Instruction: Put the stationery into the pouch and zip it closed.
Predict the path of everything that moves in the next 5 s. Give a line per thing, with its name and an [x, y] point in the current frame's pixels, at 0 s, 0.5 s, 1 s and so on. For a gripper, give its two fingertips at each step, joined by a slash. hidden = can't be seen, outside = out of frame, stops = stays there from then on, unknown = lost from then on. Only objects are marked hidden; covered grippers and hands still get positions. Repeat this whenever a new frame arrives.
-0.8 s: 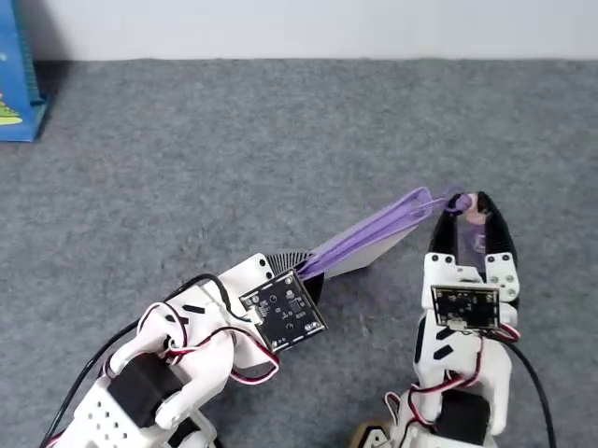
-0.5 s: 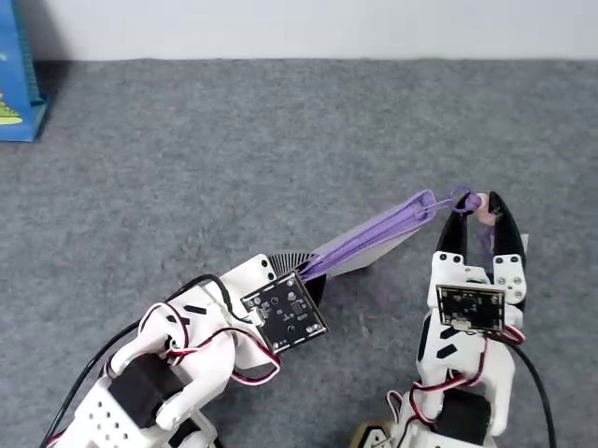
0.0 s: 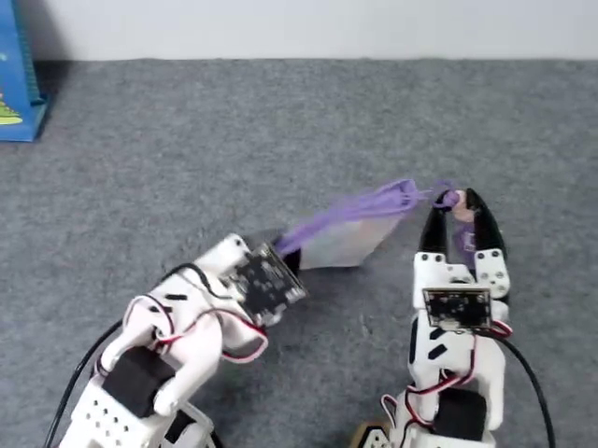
clear pouch with purple zipper: [344, 231] [274, 236] [204, 241] [177, 244] stops
left gripper: [287, 231]/[297, 241] [205, 202]/[243, 207] [123, 173]/[188, 174] [110, 184]/[146, 184] [141, 226]/[149, 226] [158, 254]/[166, 254] [167, 271]/[174, 272] [175, 289]/[182, 290] [179, 296]/[187, 297] stops
right gripper: [447, 190]/[469, 189] [419, 204]/[466, 197] [391, 217]/[463, 206] [380, 227]/[426, 218] [378, 249]/[392, 246] [382, 273]/[390, 272] [390, 293]/[397, 292] [397, 312]/[405, 312] [399, 320]/[406, 320] stops

